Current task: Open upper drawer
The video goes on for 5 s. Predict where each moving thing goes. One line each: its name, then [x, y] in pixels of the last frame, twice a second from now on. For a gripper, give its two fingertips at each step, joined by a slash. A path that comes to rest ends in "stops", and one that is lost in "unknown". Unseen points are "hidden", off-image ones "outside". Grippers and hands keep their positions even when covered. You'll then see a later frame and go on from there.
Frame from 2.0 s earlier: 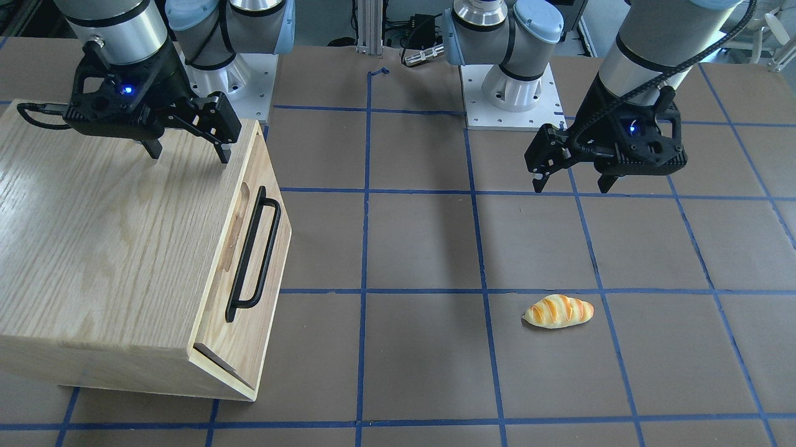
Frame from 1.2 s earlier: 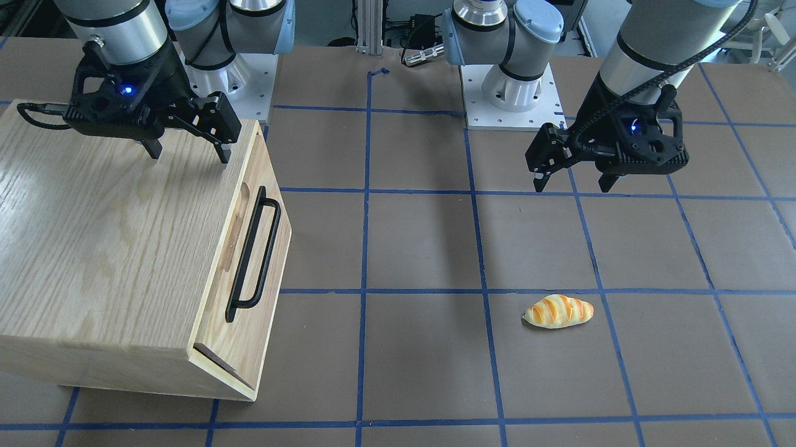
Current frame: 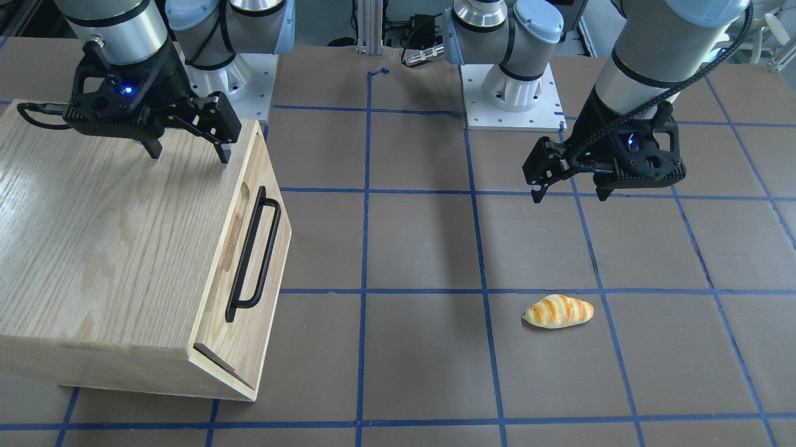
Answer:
robot's left gripper: [597, 195]/[538, 198] [588, 194]/[530, 199] [528, 201]/[469, 208] [446, 217]/[388, 223] [385, 228]/[326, 234] [351, 237]/[291, 242] [333, 236]/[273, 240] [327, 236]/[268, 240] [327, 240]/[269, 244] [328, 241]/[270, 245] [336, 245]/[277, 250]

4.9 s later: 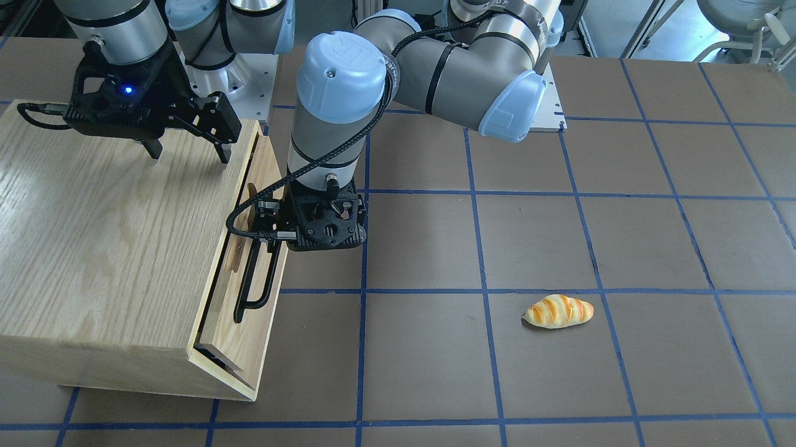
wooden upper drawer with black handle: [245, 253] [250, 254] [254, 255] [259, 256] [262, 257] [267, 258] [271, 258] [276, 259] [281, 259] [284, 260] [288, 260]
robot's left gripper: [332, 243]/[274, 248] [343, 248]/[284, 252] [349, 250]/[290, 255] [360, 252]/[301, 257] [370, 256]/[312, 262] [376, 256]/[318, 262] [389, 257]/[331, 263] [402, 259]/[345, 266] [410, 259]/[352, 266] [424, 262]/[367, 269] [427, 262]/[369, 269]

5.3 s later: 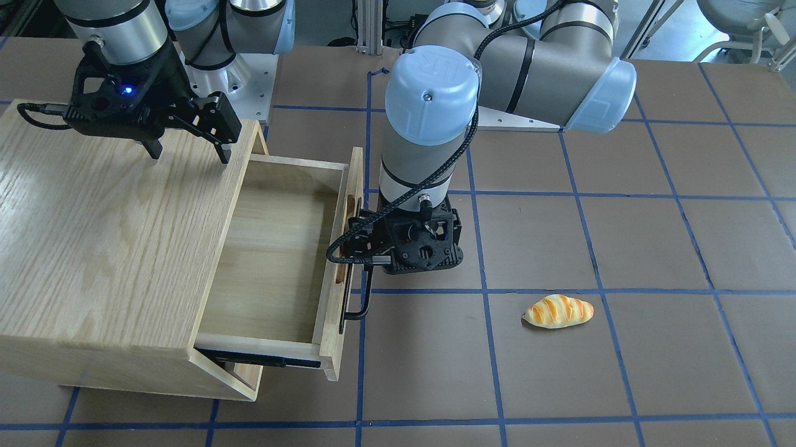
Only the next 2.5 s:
robot's left gripper: [427, 259]/[370, 266] [426, 251]/[368, 258] [433, 242]/[373, 249] [484, 232]/[421, 234] [571, 220]/[507, 221] [607, 204]/[544, 203]

